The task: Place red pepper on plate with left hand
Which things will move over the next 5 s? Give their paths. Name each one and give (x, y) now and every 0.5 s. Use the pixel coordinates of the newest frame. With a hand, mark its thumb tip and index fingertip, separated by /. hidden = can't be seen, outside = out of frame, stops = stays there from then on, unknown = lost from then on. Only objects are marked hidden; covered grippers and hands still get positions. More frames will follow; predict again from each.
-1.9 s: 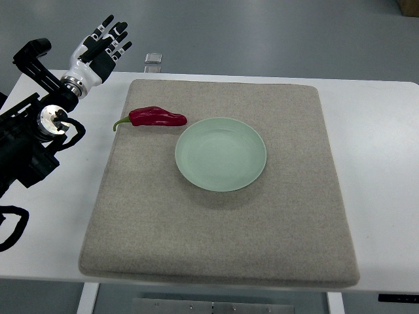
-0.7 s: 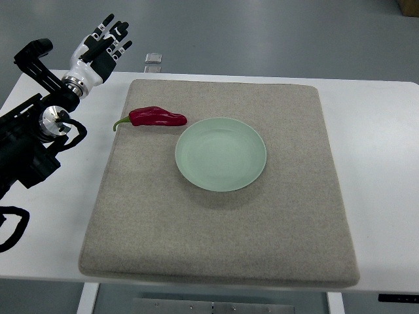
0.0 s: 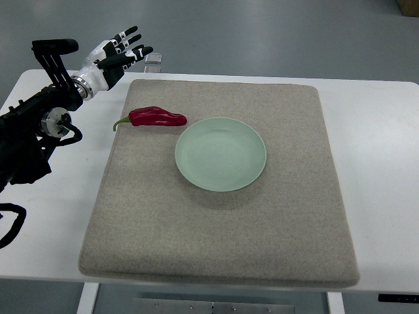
red pepper: (155, 117) (155, 117) (155, 117) (155, 117) (155, 117) (155, 117) (155, 117) (155, 121) (156, 115) (183, 109) (211, 129)
black and white robot hand: (151, 49)/(136, 28) (175, 86)/(169, 51) (159, 117)/(168, 78) (157, 123)/(172, 85) (156, 128)/(176, 92) (155, 133)/(179, 98) (156, 133)/(177, 103) (161, 131)/(173, 116) (164, 125)/(175, 112) (190, 120)/(202, 108) (217, 141)/(230, 129)

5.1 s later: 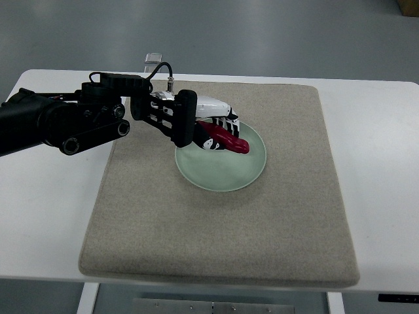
black and white robot hand: (223, 147)/(237, 135) (225, 152)/(239, 141) (221, 155)/(244, 137) (197, 118)/(217, 95) (153, 74)/(164, 40) (140, 11)/(124, 0) (129, 7)/(111, 2) (129, 10)/(113, 4) (121, 4)/(110, 1) (115, 6)/(104, 2) (122, 10)/(107, 5)

